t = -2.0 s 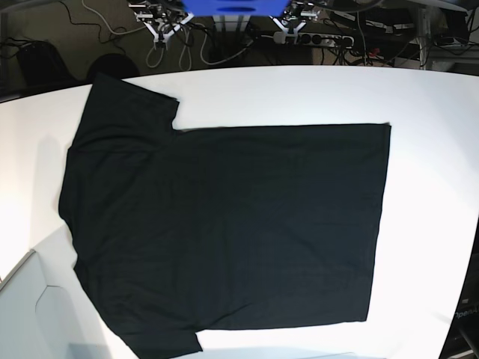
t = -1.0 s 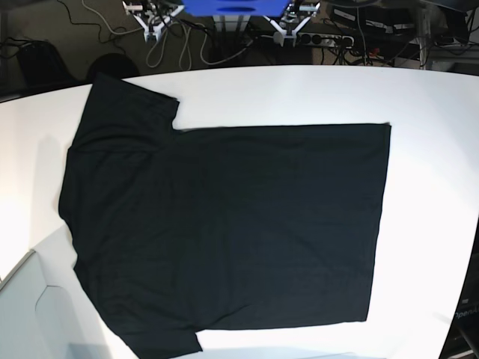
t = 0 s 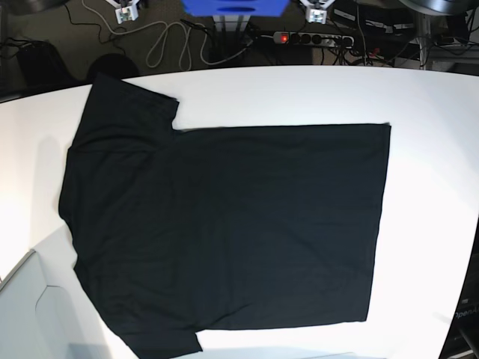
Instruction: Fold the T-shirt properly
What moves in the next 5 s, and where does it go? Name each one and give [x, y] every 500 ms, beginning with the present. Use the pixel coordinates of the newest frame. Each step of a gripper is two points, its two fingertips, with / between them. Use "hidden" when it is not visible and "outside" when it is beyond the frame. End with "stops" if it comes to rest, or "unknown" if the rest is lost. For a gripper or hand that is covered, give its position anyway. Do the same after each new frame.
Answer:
black T-shirt: [214, 222] [214, 222] [214, 222] [214, 222] [214, 222] [214, 222] [214, 222] [214, 218] [217, 215] stops
robot's left gripper: [314, 3]/[314, 3] [345, 15]/[345, 15] [371, 46]/[371, 46] [407, 72]/[394, 76] [420, 114]/[401, 124] [402, 124]/[386, 135] [389, 127]/[386, 128] [387, 118]/[386, 119] [395, 111]/[395, 112] stops
robot's right gripper: [136, 12]/[134, 13] [130, 30]/[129, 30] [112, 58]/[111, 58] [123, 67]/[97, 75] [123, 77]/[96, 85] [122, 79]/[96, 87] [122, 81]/[95, 89] [104, 107]/[77, 112] [96, 106]/[72, 110] [99, 101]/[77, 106] [86, 99]/[85, 100]

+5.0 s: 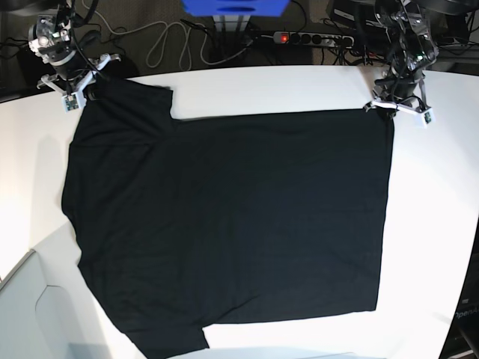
black T-shirt: [219, 213] [218, 215] [219, 223] [220, 231] [221, 238] [221, 238] [221, 238] [221, 239] [222, 243] [222, 247] [221, 251]
robot's left gripper: [395, 111]/[394, 112] [401, 124]/[400, 124] [405, 145]/[404, 145] [412, 184]/[411, 184] [408, 178]/[407, 178] [407, 176]/[406, 176] [407, 176]/[406, 176] [407, 176]/[406, 176] [408, 179]/[407, 179] [412, 195]/[411, 195] [408, 201]/[408, 201]
robot's right gripper: [86, 99]/[85, 100] [85, 123]/[84, 124] [77, 174]/[76, 174] [69, 215]/[68, 215] [70, 204]/[69, 204] [96, 186]/[75, 190] [102, 185]/[81, 190] [91, 198]/[90, 198] [90, 231]/[90, 231] [96, 251]/[96, 252] [94, 265]/[93, 265]

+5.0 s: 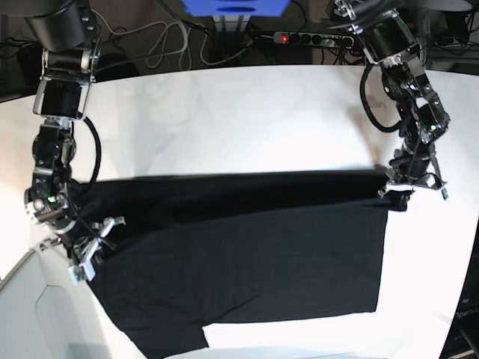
black T-shirt: [221, 251] [221, 253] [221, 253] [222, 253] [223, 253] [224, 252] [224, 252] [218, 246] [213, 263] [213, 232] [212, 200]
robot's left gripper: [408, 201]/[408, 201] [413, 215]/[412, 215] [410, 211]/[406, 215] [414, 198]/[402, 210] [408, 177]/[395, 192] [404, 183]/[403, 184] [404, 183]/[403, 184] [403, 183]/[403, 184] [421, 218]/[420, 219] [414, 195]/[413, 195] [409, 138]/[408, 138]
robot's right gripper: [94, 265]/[93, 265] [93, 272]/[93, 272] [98, 271]/[88, 273] [100, 258]/[79, 261] [91, 230]/[70, 235] [69, 213]/[46, 214] [72, 209]/[51, 208] [63, 204]/[61, 204] [45, 247]/[43, 247] [46, 222]/[44, 222] [46, 167]/[44, 167]

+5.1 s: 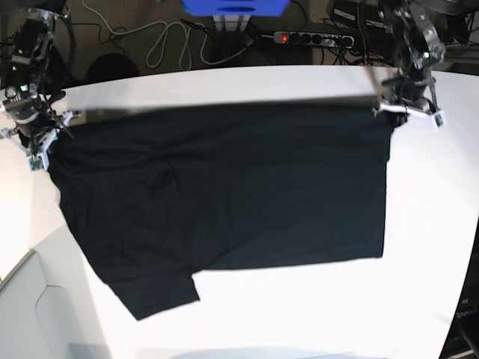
black T-shirt: [212, 194] [214, 180] [215, 167] stops
robot's left gripper: [407, 123]/[406, 124] [407, 88]/[406, 89] [408, 88]/[407, 88] [423, 80]/[415, 86] [448, 102]/[441, 108] [450, 170]/[433, 183] [437, 219]/[420, 232] [414, 224]/[396, 233] [401, 225]/[382, 232] [391, 227]/[384, 230] [387, 228]/[386, 228]
robot's right gripper: [43, 156]/[42, 156] [48, 131]/[46, 131] [44, 118]/[43, 118] [48, 113]/[37, 114] [51, 136]/[25, 140] [65, 224]/[41, 225] [88, 261]/[66, 259] [95, 243]/[75, 241] [87, 244]/[66, 241] [89, 244]/[68, 241] [94, 244]/[73, 242]

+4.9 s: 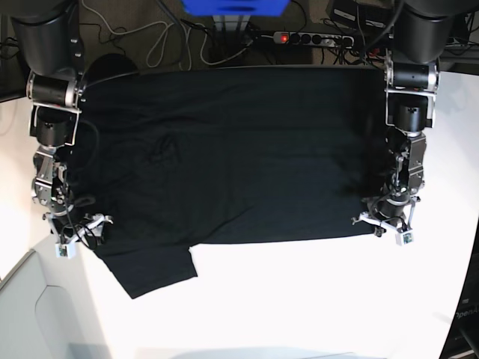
black T-shirt: [213, 165] [213, 165] [212, 164] [212, 149] [209, 132] stops
robot's left gripper: [387, 228]/[386, 228] [387, 227]/[386, 228] [379, 223]/[378, 224] [403, 219]/[402, 219] [393, 158]/[392, 159] [393, 148]/[388, 151] [399, 146]/[386, 154] [401, 160]/[388, 168] [397, 161]/[391, 164] [394, 161]/[394, 162] [398, 166]/[397, 167]
robot's right gripper: [93, 244]/[72, 242] [83, 240]/[82, 240] [75, 250]/[74, 250] [49, 232]/[48, 232] [51, 187]/[50, 187] [60, 174]/[45, 174] [66, 189]/[41, 191] [65, 191]/[40, 193] [64, 199]/[38, 200] [62, 207]/[36, 208] [92, 224]/[68, 225]

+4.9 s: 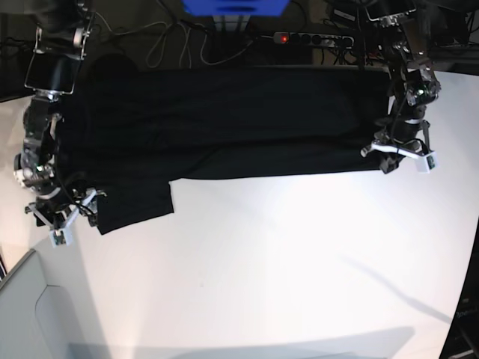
black T-shirt: [209, 131] [209, 131] [209, 132] [207, 137] [212, 128] [214, 124] stops
robot's left gripper: [398, 168]/[397, 169] [398, 165]/[397, 165] [398, 165]/[397, 165] [399, 167]/[398, 167] [401, 170]/[400, 171] [400, 159]/[399, 159] [415, 150]/[414, 151] [410, 139]/[409, 139] [402, 133]/[401, 133] [409, 123]/[392, 132] [412, 117]/[388, 130]
robot's right gripper: [87, 229]/[61, 231] [99, 213]/[76, 213] [99, 216]/[98, 216] [75, 232]/[73, 232] [76, 182]/[75, 183] [74, 143]/[73, 143] [76, 135]/[74, 136] [77, 129]/[75, 129] [81, 125]/[72, 128] [91, 123]/[61, 132] [91, 126]/[61, 135]

